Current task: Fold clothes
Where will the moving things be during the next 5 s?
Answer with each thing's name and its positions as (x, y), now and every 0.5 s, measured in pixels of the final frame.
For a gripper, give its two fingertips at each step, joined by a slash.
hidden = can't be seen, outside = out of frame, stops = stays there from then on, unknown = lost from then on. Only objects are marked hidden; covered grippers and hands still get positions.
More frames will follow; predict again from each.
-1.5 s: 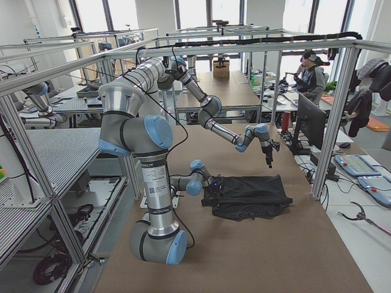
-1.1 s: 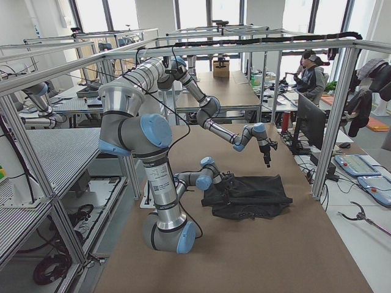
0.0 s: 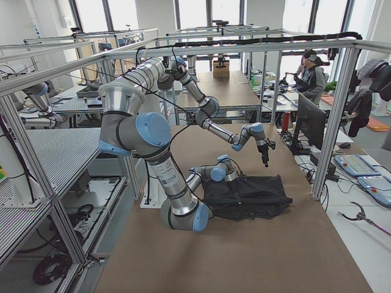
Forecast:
left gripper: (239, 204)/(241, 203) (241, 206)/(244, 205) (241, 207)/(244, 206) (221, 200)/(224, 198) (213, 199)/(216, 197) (211, 201)/(214, 200) (210, 202)/(213, 200) (210, 201)/(213, 199) (210, 199)/(212, 198) (207, 201)/(209, 200) (204, 204)/(206, 203)

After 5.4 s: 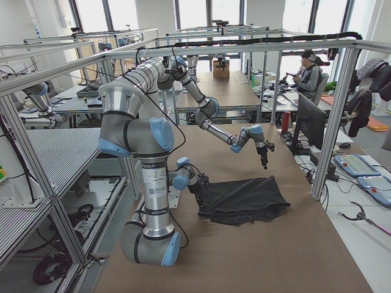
left gripper: (201, 207)/(203, 206) (208, 204)/(212, 202) (215, 201)/(220, 198) (217, 202)/(222, 199) (218, 202)/(223, 200) (218, 202)/(223, 200) (218, 202)/(222, 200) (217, 202)/(222, 200) (217, 202)/(222, 200) (215, 207)/(220, 205) (210, 213)/(215, 211)
right gripper: (265, 169)/(267, 169) (253, 168)/(255, 168) (240, 168)/(242, 167) (218, 170)/(220, 169) (204, 172)/(207, 172) (202, 176)/(205, 175) (201, 179)/(203, 178) (199, 181)/(202, 180) (200, 180)/(203, 180) stops

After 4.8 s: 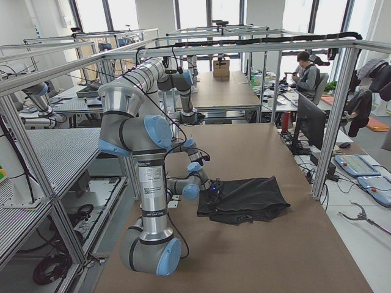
left gripper: (212, 212)/(217, 210) (208, 214)/(213, 212) (204, 215)/(209, 214) (204, 212)/(209, 209) (204, 212)/(209, 210) (203, 214)/(209, 212) (203, 215)/(208, 214) (203, 215)/(208, 214) (204, 215)/(207, 215) (203, 214)/(205, 213) (198, 208)/(201, 207)

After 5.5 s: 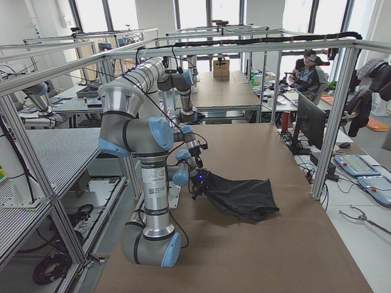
black T-shirt: (239, 197) (236, 196) (240, 197) (242, 198) (244, 200) stops
reacher grabber tool: (368, 221) (368, 221) (368, 221) (369, 221) (370, 222) (371, 222) (372, 222) (374, 223) (379, 226) (383, 229) (387, 231)
left gripper: (193, 199)/(195, 199) (198, 191)/(201, 191) (216, 190)/(218, 190) (227, 195)/(232, 195) (239, 201)/(246, 199) (246, 204)/(255, 203) (238, 201)/(247, 203) (233, 199)/(242, 202) (236, 199)/(245, 201) (238, 198)/(249, 200) (243, 198)/(253, 198)
right gripper: (200, 168)/(202, 167) (208, 159)/(212, 158) (227, 156)/(231, 154) (236, 161)/(239, 160) (245, 167)/(248, 165) (252, 171)/(255, 170) stops

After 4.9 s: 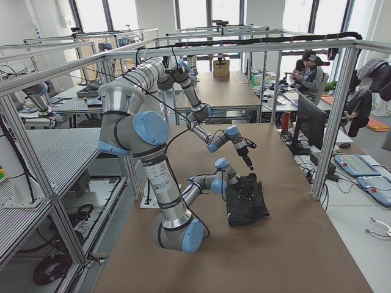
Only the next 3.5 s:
left gripper: (240, 198)/(251, 199) (252, 197)/(261, 195) (263, 197)/(271, 192) (274, 200)/(280, 193) (277, 226)/(282, 221) (280, 252)/(284, 249) outside outside
right gripper: (251, 170)/(254, 170) (248, 169)/(251, 168) (246, 167)/(248, 166) (243, 164)/(245, 163) (241, 152)/(243, 152) (239, 141)/(242, 140) (236, 124)/(239, 123) (233, 111)/(236, 111)

